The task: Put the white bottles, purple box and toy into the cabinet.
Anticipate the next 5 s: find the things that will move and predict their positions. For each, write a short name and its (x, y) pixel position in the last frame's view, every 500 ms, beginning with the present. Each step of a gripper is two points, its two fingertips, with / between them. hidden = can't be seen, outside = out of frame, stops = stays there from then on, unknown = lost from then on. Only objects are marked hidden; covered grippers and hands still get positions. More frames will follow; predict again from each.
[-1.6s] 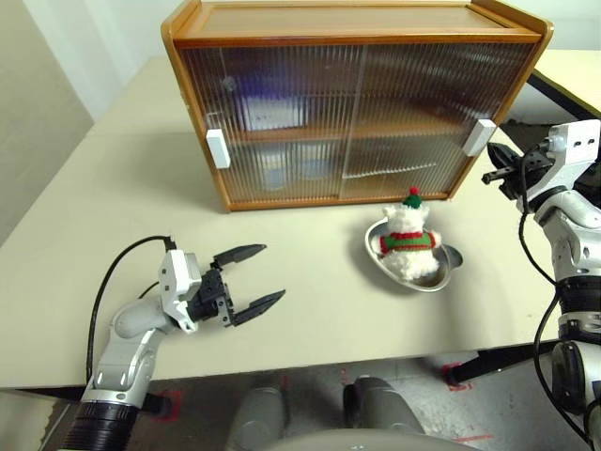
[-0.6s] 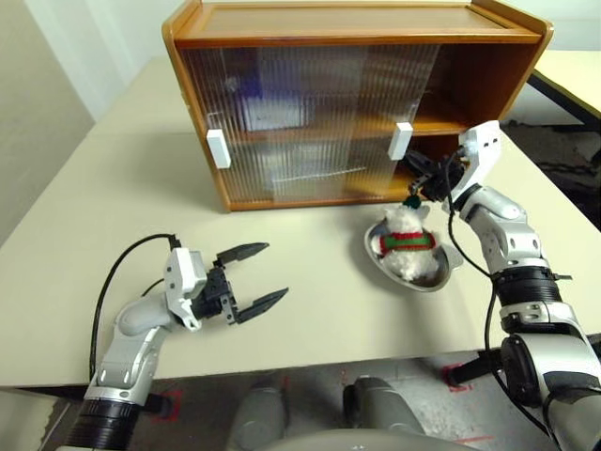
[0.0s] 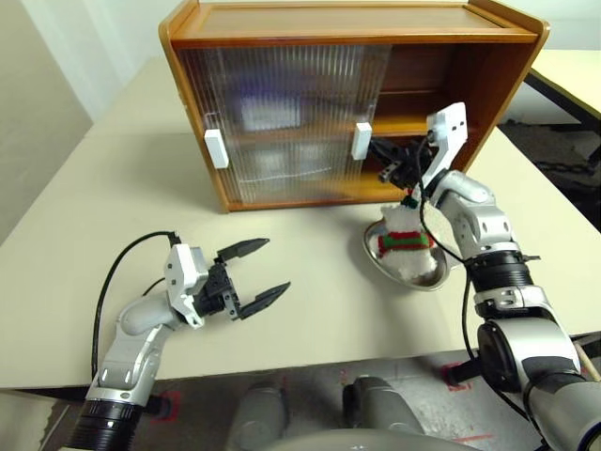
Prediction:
ribbed sliding door with white handle: (300, 125) (305, 125) (310, 124) (314, 124) (316, 124) stops
white plush toy with sweater: (406, 241) (411, 242) (416, 243) (421, 244) (421, 245) (426, 249) (444, 215) (458, 133) (462, 101) (455, 88) (455, 85)
steel bowl with ears: (408, 254) (413, 256) (418, 258) (423, 259) stops
left gripper: (269, 240)/(290, 282) (268, 232)/(291, 272) (267, 223)/(291, 263) (266, 215)/(292, 253) (262, 204)/(290, 240) (260, 201)/(288, 237) (259, 204)/(288, 239) (262, 201)/(289, 236) stops
right gripper: (368, 142)/(372, 138) (398, 165)/(409, 158) (428, 188)/(446, 177) (448, 214)/(470, 201) (424, 253)/(445, 241) (409, 250)/(417, 245) (437, 212)/(444, 208) (454, 130)/(461, 126) (456, 97)/(464, 93) (450, 86)/(457, 82) (448, 83)/(459, 79)

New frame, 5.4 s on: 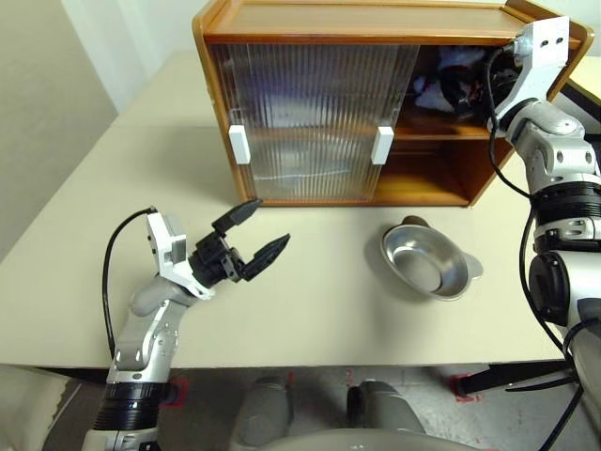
steel bowl with ears: (426, 260) (428, 260) (430, 260) (431, 260) (429, 261) (427, 261) (424, 246) (424, 212) (424, 189) (421, 174) (416, 163)
right gripper: (439, 74)/(467, 69) (459, 131)/(478, 127) (478, 188)/(490, 185) (494, 231)/(500, 228) (479, 243)/(485, 241) (465, 255)/(470, 253) (457, 247)/(461, 245) (455, 218)/(460, 216) (452, 197)/(457, 195) (445, 184)/(450, 182) (436, 174)/(440, 171)

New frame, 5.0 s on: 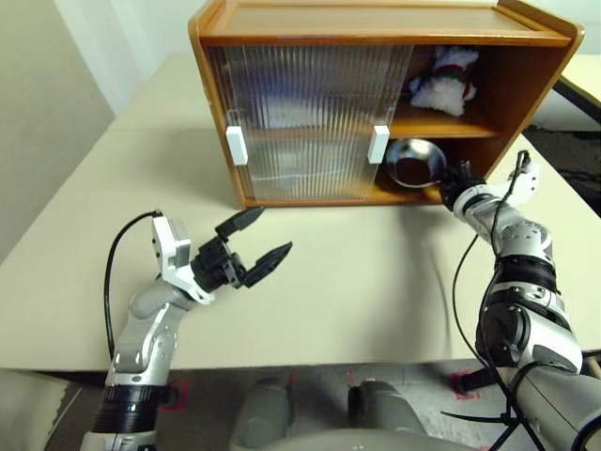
ribbed sliding door with white handle: (315, 124) (316, 124) (318, 124) (321, 126) (316, 125) (318, 125) (325, 125) (341, 125) (386, 126) (428, 128) (439, 129)
white plush toy with sweater: (444, 82) (447, 82) (449, 82) (453, 86) (446, 84) (448, 85) (451, 85) stops
left gripper: (266, 208)/(292, 242) (266, 207)/(294, 241) (266, 207)/(294, 241) (267, 210)/(294, 245) (268, 210)/(294, 244) (264, 209)/(292, 242) (268, 208)/(296, 242) (271, 208)/(299, 241) (273, 207)/(301, 241) (275, 208)/(302, 242) (239, 206)/(270, 233)
right gripper: (436, 174)/(440, 171) (424, 168)/(429, 165) (420, 173)/(425, 159) (423, 176)/(427, 157) (398, 190)/(415, 192) (347, 173)/(351, 170) (361, 157)/(366, 154) (380, 142)/(385, 140) (424, 143)/(429, 141) (463, 149)/(468, 148) (448, 177)/(461, 171)

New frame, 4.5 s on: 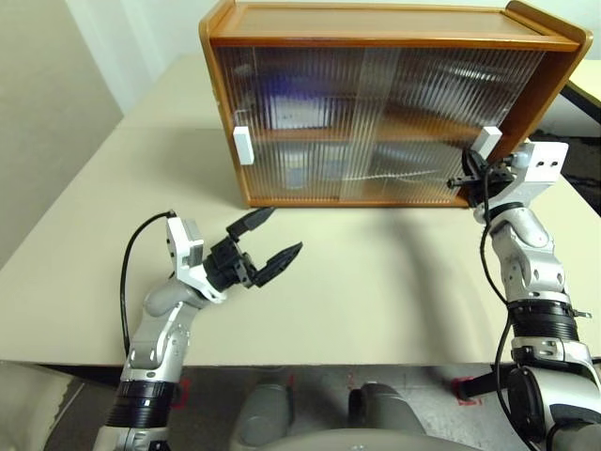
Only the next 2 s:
ribbed sliding door with white handle: (428, 128) (439, 129) (450, 129) (455, 131) (457, 133)
left gripper: (275, 208)/(302, 242) (239, 206)/(270, 233) (203, 205)/(237, 224) (151, 209)/(192, 216) (131, 208)/(176, 209)
right gripper: (463, 149)/(468, 148) (448, 177)/(461, 171) (434, 205)/(454, 195) (482, 216)/(512, 210) (517, 210)/(546, 210)

